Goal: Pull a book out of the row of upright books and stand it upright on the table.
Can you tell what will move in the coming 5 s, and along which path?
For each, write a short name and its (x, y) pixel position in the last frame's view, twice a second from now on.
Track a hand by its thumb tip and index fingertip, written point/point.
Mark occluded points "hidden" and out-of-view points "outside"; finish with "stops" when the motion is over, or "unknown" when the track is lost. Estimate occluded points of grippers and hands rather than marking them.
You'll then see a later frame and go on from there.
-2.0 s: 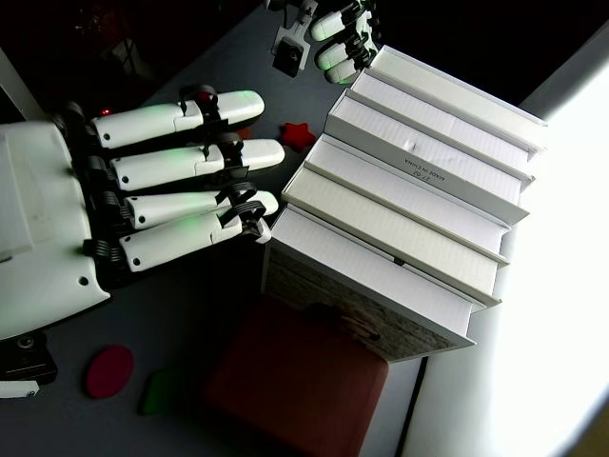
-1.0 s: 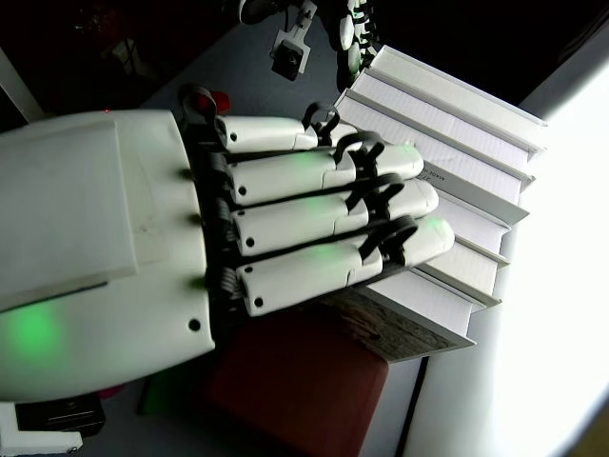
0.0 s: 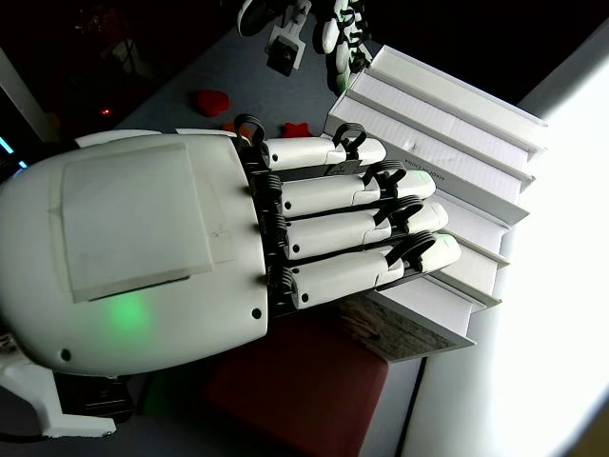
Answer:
white Fashion India book: (373, 231) (373, 231) (372, 229) (363, 213) (344, 189) (347, 191) (347, 191) (340, 188) (335, 185) stops
left robot hand: (281, 271)/(459, 250) (307, 241)/(460, 221) (293, 228)/(433, 217) (255, 184)/(394, 165) (207, 156)/(345, 133) (199, 152)/(339, 127) (194, 151)/(335, 127) (178, 146)/(322, 121) (154, 124)/(307, 100) (124, 79)/(292, 59) (93, 33)/(277, 17)
right robot hand: (242, 32)/(326, 51) (242, 31)/(325, 48) (239, 26)/(323, 44) (237, 25)/(322, 45) (235, 26)/(320, 48) (236, 23)/(320, 47) (244, 4)/(324, 23) stops

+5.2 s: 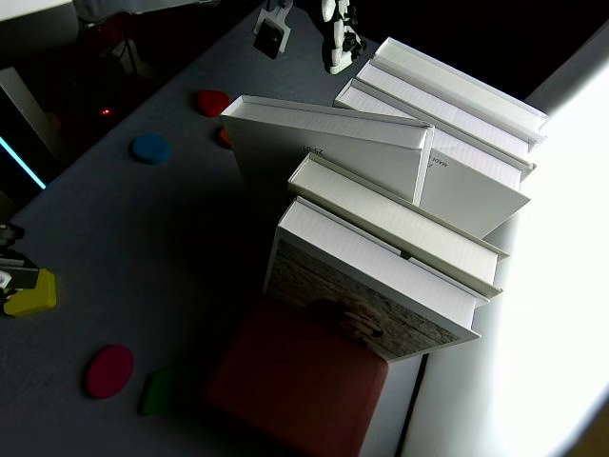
white Fashion India book: (332, 184) (332, 184) (332, 184) (332, 184) (332, 184) (332, 184) (334, 185) (335, 187) (337, 192) (334, 204) (313, 212)
book with cream pages: (366, 254) (366, 254) (366, 254) (366, 254) (366, 254) (366, 254) (366, 254) (366, 254) (365, 257) (360, 268) (353, 284)
book with brown photo cover: (359, 288) (359, 288) (359, 288) (359, 288) (359, 288) (359, 288) (359, 288) (359, 288) (357, 290) (350, 302) (338, 321)
left robot hand: (81, 14)/(271, 0) (132, 92)/(324, 64) (145, 125)/(316, 101) (135, 118)/(306, 77) (140, 150)/(313, 68) (119, 175)/(293, 60) (124, 179)/(302, 41) (152, 162)/(322, 27) (178, 169)/(339, 56) (203, 186)/(306, 95) (208, 180)/(207, 108)
right robot hand: (245, 0)/(326, 20) (245, 0)/(325, 24) (243, 0)/(323, 22) (241, 0)/(321, 21) (239, 0)/(319, 24) (238, 0)/(320, 24) (239, 0)/(322, 25) (239, 0)/(322, 26) (237, 0)/(318, 23) stops

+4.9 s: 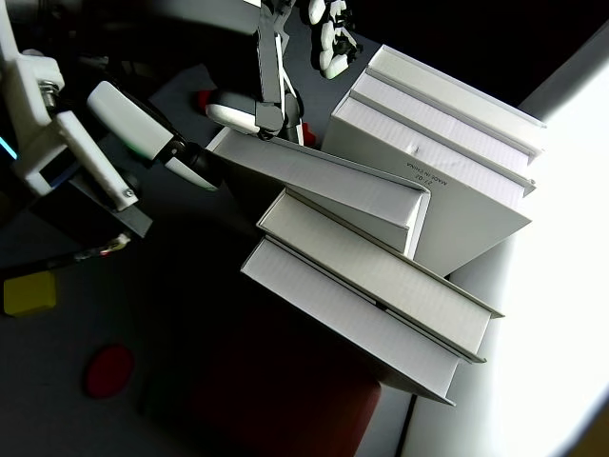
white Fashion India book: (322, 215) (277, 197) (233, 179) (175, 168) (172, 169) (179, 170) (188, 173) (183, 182) (171, 209) (162, 231) (154, 231)
book with cream pages: (354, 284) (350, 286) (346, 289) (345, 282) (339, 295) stops
book with brown photo cover: (339, 321) (335, 324) (331, 326) (332, 318) (322, 333) stops
left robot hand: (218, 185)/(211, 110) (168, 160)/(188, 100) (119, 134)/(164, 90) (72, 103)/(132, 67) (75, 93)/(139, 64) (98, 91)/(166, 78) (105, 104)/(201, 75) (102, 121)/(235, 56) (81, 79)/(228, 34) outside outside
right robot hand: (233, 0)/(314, 23) (230, 0)/(314, 24) (227, 0)/(313, 26) (226, 0)/(313, 28) (226, 1)/(314, 28) (226, 0)/(314, 26) (229, 0)/(317, 18) (237, 0)/(325, 12) (246, 0)/(335, 18) outside outside

